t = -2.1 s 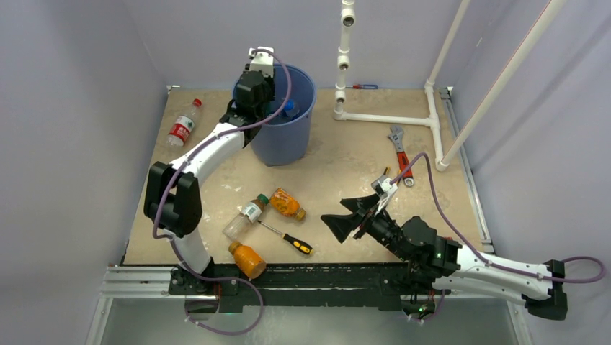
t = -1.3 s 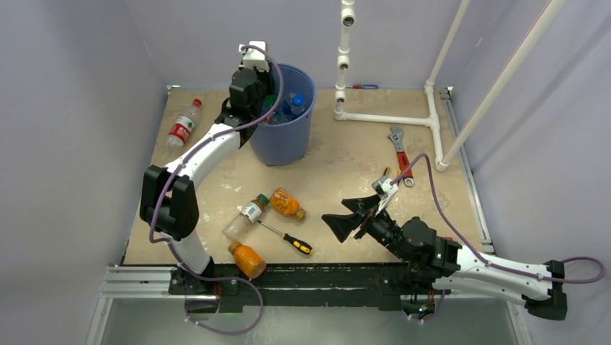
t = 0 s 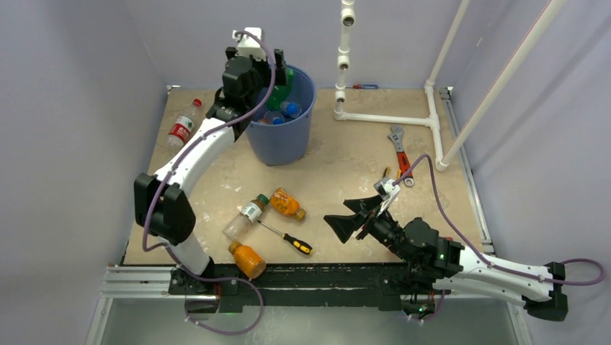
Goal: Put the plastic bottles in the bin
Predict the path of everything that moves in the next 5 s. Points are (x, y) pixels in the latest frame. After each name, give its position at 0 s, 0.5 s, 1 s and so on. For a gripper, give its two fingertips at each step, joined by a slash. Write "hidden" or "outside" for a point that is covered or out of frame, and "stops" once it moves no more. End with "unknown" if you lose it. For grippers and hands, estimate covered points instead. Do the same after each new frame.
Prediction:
robot's left gripper: (253, 60)/(284, 62) (215, 88)/(248, 85) (210, 166)/(241, 161) (229, 167)/(256, 168) (241, 170)/(266, 173) (247, 171)/(270, 175) (274, 190)/(293, 196) (278, 174)/(297, 179) (276, 181)/(289, 186) (284, 197)/(292, 201) (289, 201)/(296, 204)
robot's right gripper: (324, 216)/(343, 201) (324, 216)/(342, 202) (309, 237)/(328, 223) (299, 232)/(320, 220) (291, 227)/(312, 215) (292, 218)/(309, 211) (306, 209)/(324, 205) (302, 210)/(314, 208) (298, 222)/(305, 221) (301, 210)/(309, 211) (299, 205)/(310, 207)

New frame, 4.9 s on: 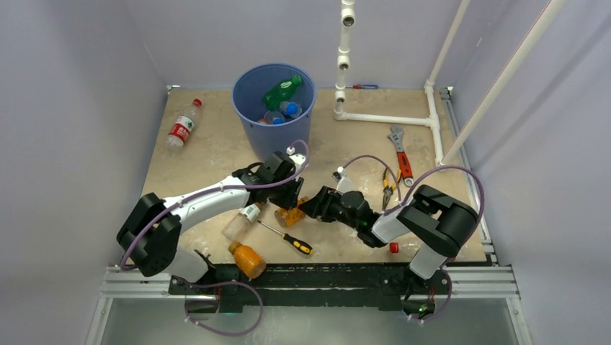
labelled orange juice bottle: (292, 213) (293, 213) (293, 213) (289, 215) (289, 216) (301, 212) (314, 209) (312, 208) (306, 207) (303, 204) (301, 201)
robot's left gripper: (289, 201)/(296, 205) (287, 189)/(297, 195) (276, 177)/(289, 182) (275, 175)/(288, 180) (275, 175)/(288, 180) (275, 174)/(288, 179) (276, 166)/(296, 181) (307, 188)/(314, 212) (311, 193)/(315, 216) (312, 197)/(315, 215) (309, 194)/(313, 211)
robot's right gripper: (299, 205)/(310, 207) (299, 196)/(315, 202) (300, 191)/(315, 204) (295, 194)/(306, 203) (292, 198)/(304, 205) (305, 200)/(314, 205) (319, 187)/(327, 183) (311, 194)/(317, 184) (304, 193)/(310, 183) (304, 194)/(312, 181) (332, 198)/(344, 173)

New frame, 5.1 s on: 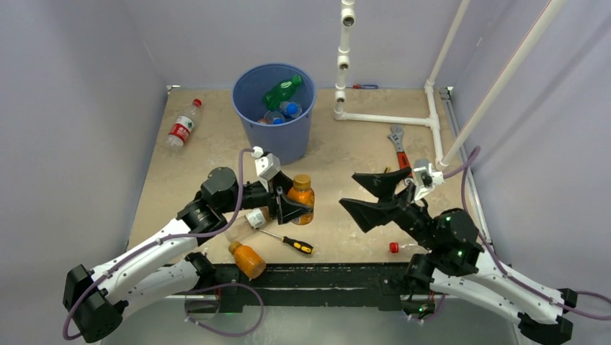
labelled orange juice bottle: (301, 200) (269, 109) (245, 71) hidden hidden hidden (266, 111) (265, 110) stops
robot's left gripper: (307, 190)/(312, 207) (268, 98)/(289, 111) (236, 64)/(260, 65) (242, 72)/(264, 72) (251, 84)/(271, 84) (253, 91)/(272, 91) (255, 98)/(274, 99) (252, 99)/(280, 99) (243, 83)/(275, 79) (196, 138)/(229, 132) (225, 184)/(252, 183)
robot's right gripper: (340, 198)/(351, 175) (339, 205)/(353, 190) (331, 206)/(348, 193) (335, 207)/(351, 195) (335, 208)/(352, 196) (336, 208)/(353, 196) (337, 208)/(355, 197) (338, 207)/(356, 197) (338, 207)/(356, 197) (334, 207)/(352, 199) (314, 219)/(334, 214)

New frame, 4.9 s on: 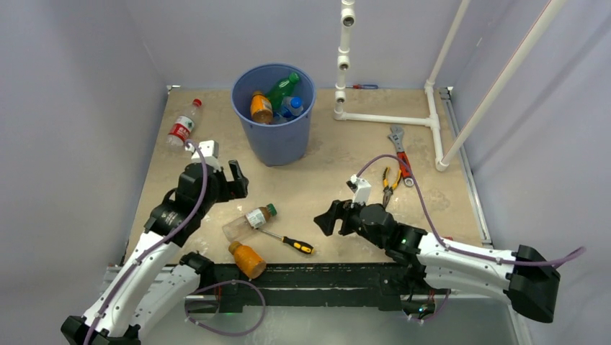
clear bottle with green cap: (248, 222) (248, 222) (248, 222) (248, 222) (253, 226) (262, 217) (287, 194) (320, 198) (320, 200) (317, 198) (327, 194)
plain orange juice bottle: (247, 259) (247, 259) (247, 259) (247, 259) (256, 265) (259, 268) stops
robot's left gripper: (218, 183)/(246, 180) (245, 198)/(273, 203) (251, 208)/(278, 221) (252, 205)/(274, 218) (262, 208)/(275, 216) (270, 202)/(280, 208) (294, 170)/(303, 179) (318, 173)/(320, 186) (315, 178)/(315, 191) (314, 176)/(314, 189) (304, 161)/(308, 193)
robot's right gripper: (315, 218)/(335, 213) (316, 216)/(334, 211) (318, 217)/(336, 212) (322, 218)/(340, 213) (324, 220)/(342, 214) (326, 219)/(344, 214) (327, 220)/(338, 205) (329, 213)/(337, 189) (320, 211)/(330, 185) (308, 213)/(316, 191) (318, 207)/(323, 194)

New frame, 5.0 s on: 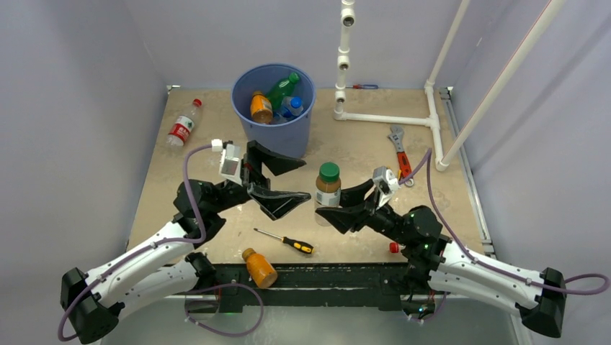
clear bottle with green cap: (327, 193) (326, 196) (326, 197) (326, 197) (326, 197) (305, 150) (284, 112) (276, 110) (267, 107) stops
robot's left gripper: (305, 162)/(309, 193) (329, 158)/(333, 186) (337, 173)/(339, 190) (335, 169)/(338, 183) (337, 173)/(340, 184) (324, 141)/(332, 152) (250, 47)/(267, 49) (244, 65)/(257, 65) (255, 85)/(267, 86) (262, 86)/(274, 87) (263, 93)/(277, 94)
robot's right gripper: (317, 207)/(322, 194) (316, 210)/(322, 197) (315, 211)/(321, 198) (316, 211)/(322, 198) (317, 211)/(323, 198) (325, 217)/(336, 191) (336, 216)/(348, 194) (334, 219)/(345, 198) stops

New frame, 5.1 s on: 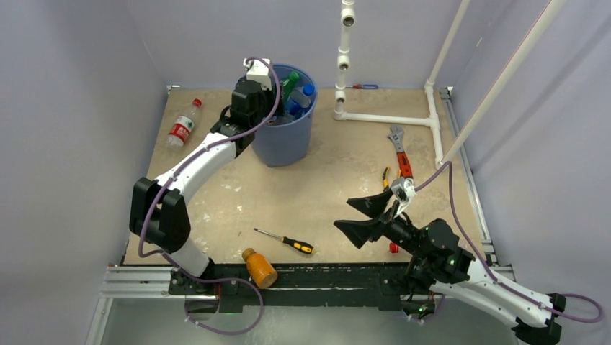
plain orange juice bottle: (260, 268) (260, 268) (260, 268) (260, 268) (260, 268) (260, 268) (260, 268) (260, 268) (260, 262) (268, 241) (284, 226)
robot's left gripper: (261, 95)/(282, 97) (253, 88)/(283, 90) (236, 81)/(269, 80) (200, 132)/(232, 127) (195, 166)/(226, 159) stops
robot's right gripper: (334, 221)/(346, 201) (333, 220)/(345, 200) (332, 219)/(345, 200) (317, 221)/(332, 204) (275, 263)/(292, 242) (250, 264)/(270, 247) (252, 270)/(270, 254) (256, 280)/(272, 265) (258, 278)/(272, 264) (264, 261)/(278, 247) (286, 239)/(299, 225)

